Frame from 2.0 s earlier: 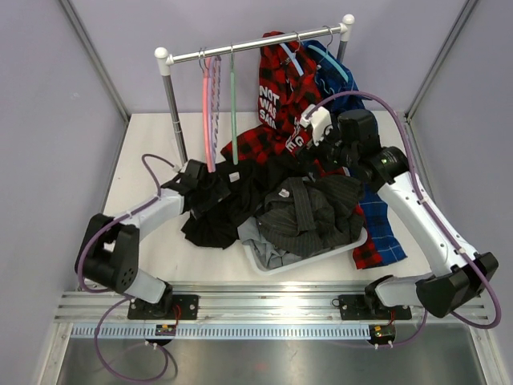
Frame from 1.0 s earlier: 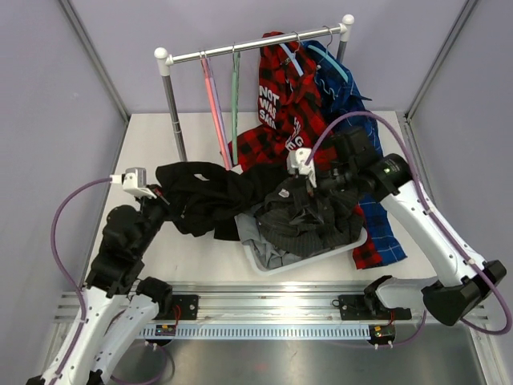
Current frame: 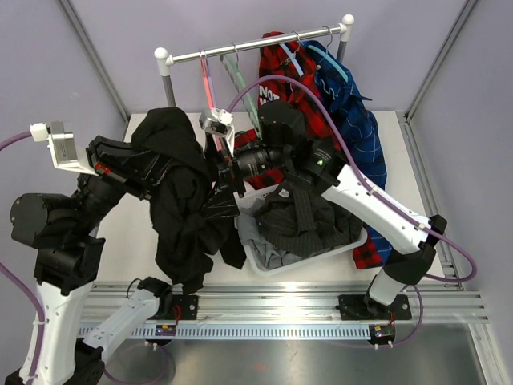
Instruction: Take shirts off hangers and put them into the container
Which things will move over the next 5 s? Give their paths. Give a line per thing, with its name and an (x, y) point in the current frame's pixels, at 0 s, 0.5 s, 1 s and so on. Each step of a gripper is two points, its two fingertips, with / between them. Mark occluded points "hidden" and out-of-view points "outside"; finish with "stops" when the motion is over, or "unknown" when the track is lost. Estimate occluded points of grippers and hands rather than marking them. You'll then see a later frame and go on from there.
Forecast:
black shirt: (188, 199) (185, 189) (194, 171) (280, 140) (344, 145) (305, 164) (305, 204) (306, 217) (309, 219) stops
robot's left gripper: (180, 138)/(180, 139) (178, 143)/(178, 143) (178, 145)/(179, 151) (174, 152)/(189, 182) (175, 164)/(195, 187) (169, 171)/(192, 193) (169, 175)/(194, 194) (172, 180)/(198, 198) (177, 183)/(203, 200) stops
robot's right gripper: (194, 216)/(188, 188) (177, 206)/(176, 189) (189, 175)/(189, 175) (322, 75)/(322, 75) (377, 54)/(377, 54) (312, 96)/(312, 96) (314, 173)/(314, 173) (309, 198)/(309, 198) (314, 202)/(318, 192) (318, 179)/(326, 161) (299, 217)/(299, 214)

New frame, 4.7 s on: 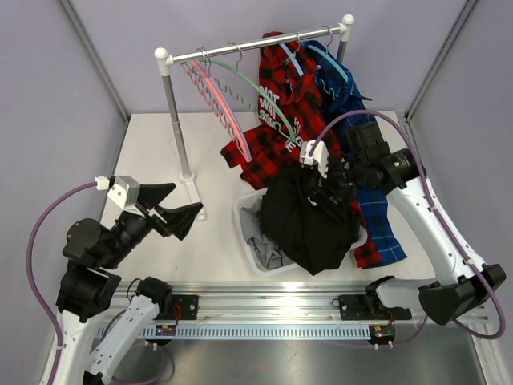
black shirt: (310, 219) (313, 221) (313, 217) (313, 215) (313, 214) (313, 214) (313, 214) (313, 214) (313, 214) (315, 218) (319, 226)
red plaid shirt: (292, 132) (292, 132) (292, 132) (292, 132) (292, 132) (292, 132) (292, 131) (292, 129) (292, 127) (303, 139) (323, 164)
light blue hanger: (293, 71) (293, 71) (293, 71) (293, 71) (293, 71) (293, 70) (293, 68) (295, 64) (297, 63) (305, 87) (316, 132)
robot's left gripper: (175, 184)/(201, 201) (175, 184)/(201, 202) (176, 185)/(202, 203) (179, 188)/(204, 205) (184, 195)/(207, 210) (184, 197)/(208, 212) (184, 197)/(208, 212) (185, 197)/(208, 211) stops
robot's right gripper: (311, 198)/(314, 186) (298, 230)/(299, 227) (304, 206)/(307, 192) (305, 142)/(319, 126) (295, 75)/(312, 68) (291, 73)/(305, 66) (296, 70)/(297, 69) (304, 65)/(306, 64) (300, 64)/(302, 62) (311, 92)/(313, 90) (339, 145)/(341, 143)

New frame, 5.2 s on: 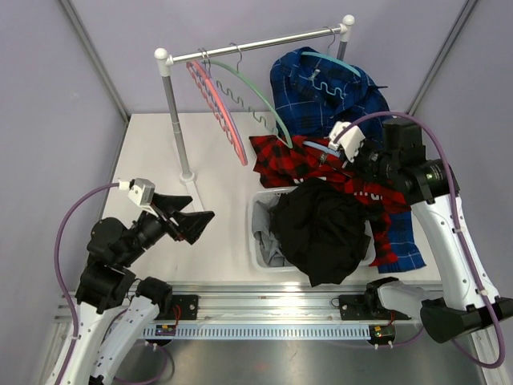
red plaid shirt: (333, 176) (341, 180) (313, 175) (305, 180) (298, 185) (285, 191) (269, 192) (259, 192) (259, 186) (262, 184) (253, 195)
light blue hanger: (322, 154) (318, 162) (270, 160) (258, 173) (247, 188) (241, 193) (237, 191) (232, 189) (228, 183) (229, 180) (227, 191)
robot's left gripper: (192, 197)/(213, 211) (198, 193)/(218, 205) (198, 181)/(218, 190) (194, 175)/(215, 198) (217, 191)/(229, 212) (226, 205)/(228, 209) (222, 214)/(225, 216) (221, 214)/(224, 216) (214, 203)/(218, 206) (220, 193)/(224, 196) (221, 200)/(224, 203)
robot's right gripper: (348, 163)/(350, 161) (341, 169)/(342, 166) (296, 153)/(296, 150) (278, 176)/(277, 173) (266, 180)/(265, 177) (261, 182)/(258, 174) (258, 163)/(270, 137) (259, 171)/(271, 155) (256, 142)/(256, 142) (226, 146)/(226, 146) (224, 187)/(224, 187)

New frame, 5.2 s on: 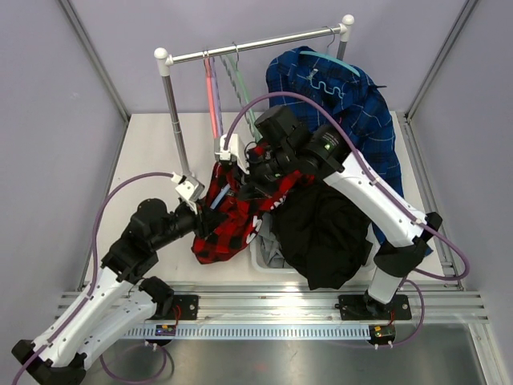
red plaid shirt: (248, 201) (252, 199) (248, 201) (245, 204) (247, 209) (249, 213) (253, 213) (253, 211) (250, 202) stops
light blue hanger: (226, 197) (230, 195) (226, 197) (223, 199) (229, 206) (232, 212) (230, 215) (225, 210) (220, 193) (217, 180) (219, 182)
robot's left gripper: (224, 210)/(227, 213) (227, 211)/(229, 214) (227, 208)/(230, 212) (221, 210)/(224, 213) (225, 216)/(227, 221) (224, 225)/(226, 229) (227, 227)/(229, 231) (214, 199)/(229, 221) (180, 202)/(202, 204) (204, 210)/(221, 201) (207, 197)/(209, 196)
robot's right gripper: (239, 198)/(239, 198) (256, 180)/(256, 180) (240, 210)/(240, 210) (252, 219)/(248, 193) (281, 207)/(272, 175) (267, 203)/(261, 186) (260, 199)/(259, 196) (253, 201)/(253, 198) (246, 185)/(246, 183) (245, 182)/(246, 179) (247, 186)/(248, 183)

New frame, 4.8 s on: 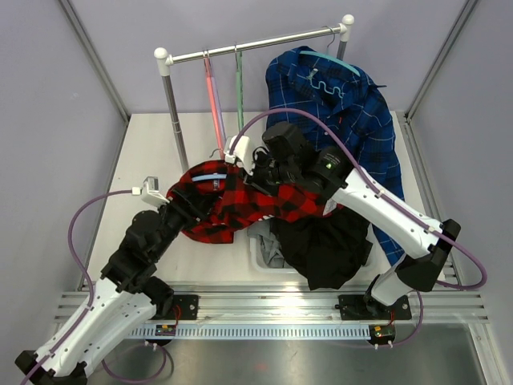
red plaid shirt: (250, 200) (251, 199) (252, 198) (258, 191) (263, 185) (269, 193) (277, 199) (277, 200) (277, 201) (273, 201) (271, 201)
light blue hanger: (218, 183) (223, 183) (232, 185) (237, 169) (240, 154) (234, 176) (226, 213) (224, 216) (222, 219) stops
robot's left gripper: (205, 202)/(216, 195) (192, 196)/(193, 196) (165, 193)/(166, 193) (164, 194)/(166, 194) (147, 199)/(176, 196) (159, 191)/(190, 211) (212, 200)/(225, 221) (230, 214)/(231, 217) (225, 224)/(227, 227) (226, 222)/(228, 223) (227, 220)/(228, 221)
robot's right gripper: (246, 186)/(247, 183) (257, 175)/(258, 173) (265, 179)/(265, 176) (274, 163)/(274, 160) (275, 151)/(276, 148) (263, 171)/(262, 168) (260, 186)/(258, 183) (260, 185)/(259, 183) (260, 186)/(257, 160) (250, 196)/(259, 182) (241, 185)/(241, 185)

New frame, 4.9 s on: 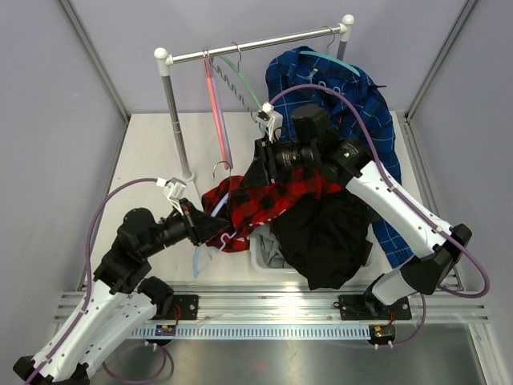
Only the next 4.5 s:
red plaid shirt: (271, 201) (271, 198) (275, 189) (275, 191) stops
light blue hanger: (220, 217) (216, 214) (210, 206) (208, 199) (219, 194) (239, 200) (247, 205) (252, 210) (271, 169) (323, 101)
robot's left gripper: (227, 220)/(228, 221) (221, 222)/(223, 224) (190, 231)/(192, 234) (176, 236)/(179, 239) (195, 223)/(197, 225) (216, 218)/(218, 222) (223, 219)/(224, 223) (226, 220)/(226, 224) (182, 178)/(208, 208) (157, 193)/(188, 207)
robot's right gripper: (241, 184)/(245, 182) (244, 176)/(244, 176) (308, 121)/(308, 121) (297, 148)/(297, 148) (304, 171)/(312, 155) (312, 191)/(309, 161) (298, 211)/(290, 186) (295, 206)/(294, 203) (310, 183)/(310, 180) (357, 129)/(359, 127)

